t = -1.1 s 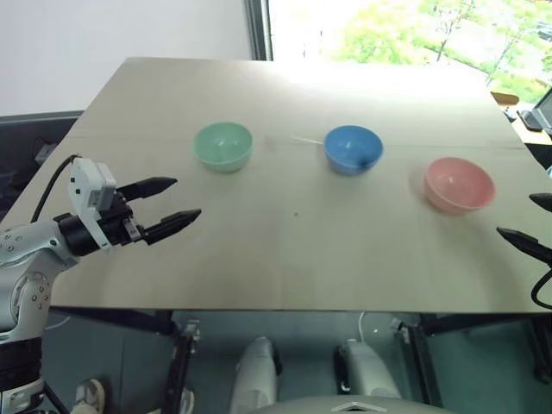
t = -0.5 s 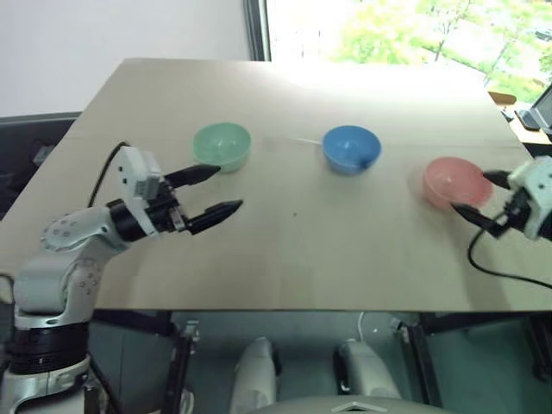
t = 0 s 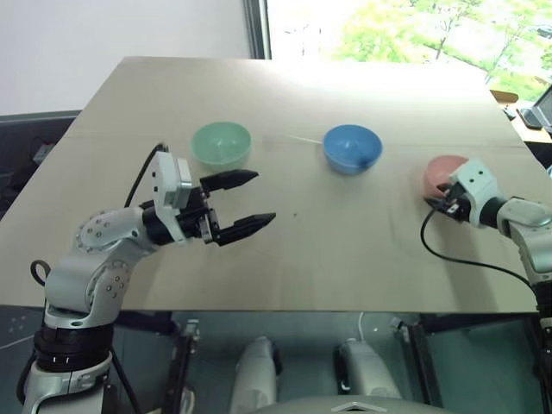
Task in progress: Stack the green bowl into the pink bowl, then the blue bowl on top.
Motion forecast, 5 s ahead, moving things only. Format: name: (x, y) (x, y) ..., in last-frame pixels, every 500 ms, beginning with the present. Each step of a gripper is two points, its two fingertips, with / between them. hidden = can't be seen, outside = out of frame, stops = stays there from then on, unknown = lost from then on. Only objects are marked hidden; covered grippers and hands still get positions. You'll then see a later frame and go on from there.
pink bowl: (458, 185) (389, 195) (330, 201) (322, 198) stops
green bowl: (223, 147) (223, 147) (223, 147) (223, 147) (223, 147) (222, 144) (222, 138) (284, 151) (323, 178) (323, 192) (320, 194)
left gripper: (259, 173)/(276, 214) (242, 183)/(262, 221) (231, 187)/(252, 224) (217, 173)/(244, 206) (195, 147)/(232, 173) (221, 151)/(244, 173) (227, 157)/(235, 167) (289, 172)/(292, 183) (308, 157)/(313, 183) (266, 152)/(281, 187) (220, 166)/(244, 202)
right gripper: (436, 186)/(423, 198) (372, 211)/(362, 218) (310, 213)/(300, 239) (311, 174)/(296, 214) (331, 124)/(311, 167) (331, 131)/(310, 175) (346, 135)/(323, 178) (397, 155)/(369, 192) (428, 177)/(398, 213) (416, 164)/(391, 200) (389, 138)/(372, 170)

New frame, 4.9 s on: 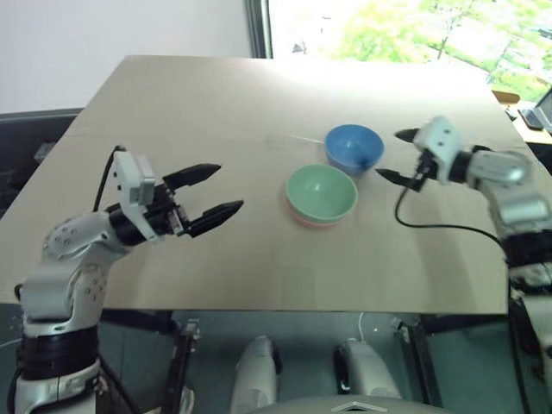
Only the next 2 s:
blue bowl: (354, 149) (352, 148) (359, 115) (322, 175) (319, 192)
left gripper: (221, 166)/(244, 201) (215, 170)/(242, 205) (211, 167)/(241, 200) (217, 166)/(245, 198) (219, 186)/(246, 217)
right gripper: (394, 134)/(375, 169) (367, 155)/(359, 173) (363, 143)/(353, 153) (339, 162)/(333, 196) (403, 176)/(386, 214)

